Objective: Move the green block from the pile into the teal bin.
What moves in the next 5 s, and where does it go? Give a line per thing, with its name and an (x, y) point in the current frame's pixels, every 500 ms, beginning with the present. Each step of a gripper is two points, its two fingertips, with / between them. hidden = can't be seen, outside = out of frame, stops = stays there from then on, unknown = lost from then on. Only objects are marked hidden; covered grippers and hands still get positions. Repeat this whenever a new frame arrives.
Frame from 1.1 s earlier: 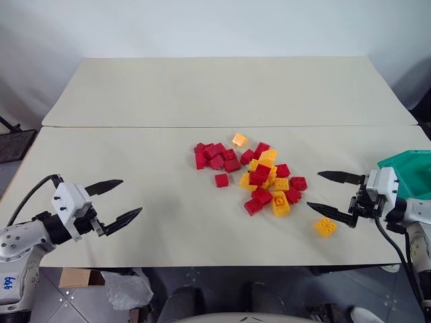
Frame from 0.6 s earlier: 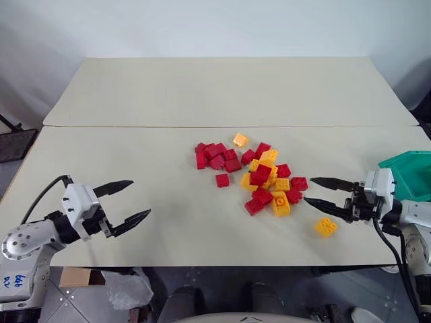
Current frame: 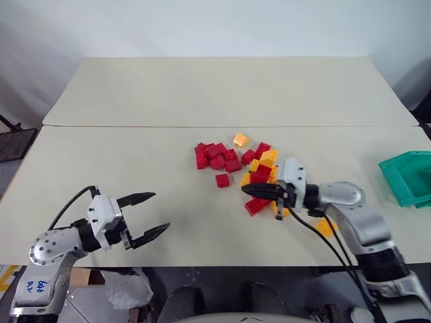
green block: hidden (257, 168) (257, 168) (257, 168) (257, 168) (256, 168) (255, 168) (254, 168) (262, 157) (287, 131) (426, 156)
small yellow block: (268, 157) (302, 122) (324, 124) (333, 124) (332, 123) (330, 122) (330, 122) (330, 122) (327, 120) hidden (331, 121)
long yellow block: (263, 168) (281, 144) (289, 141) (292, 139) stops
red block: (260, 175) hidden (275, 158) (275, 158) (274, 158) (273, 157) hidden hidden hidden (276, 158) (273, 157)
long yellow block: (267, 178) (267, 178) (273, 175) (275, 174) (273, 173) (271, 173) (271, 173) (271, 173) (271, 173) (276, 176) (274, 175)
small yellow block: hidden (281, 184) hidden hidden (290, 185) stops
red block: hidden (293, 195) (294, 196) (301, 197) stops
left gripper: (156, 194)/(170, 223) (147, 176)/(168, 201) (145, 176)/(165, 200) (137, 174)/(158, 198) (127, 172)/(149, 195) (135, 174)/(156, 198) (152, 177)/(170, 204) (168, 180)/(185, 211) (171, 176)/(187, 207) (180, 170)/(195, 200) (195, 166)/(207, 197)
right gripper: (242, 188)/(242, 190) (253, 151)/(253, 153) (266, 171)/(266, 173) (301, 173)/(297, 181) (316, 159)/(307, 180) (283, 154)/(277, 182) (268, 154)/(265, 181) (252, 154)/(254, 181) (260, 145)/(259, 168) (287, 120)/(279, 140) (419, 151)/(419, 159)

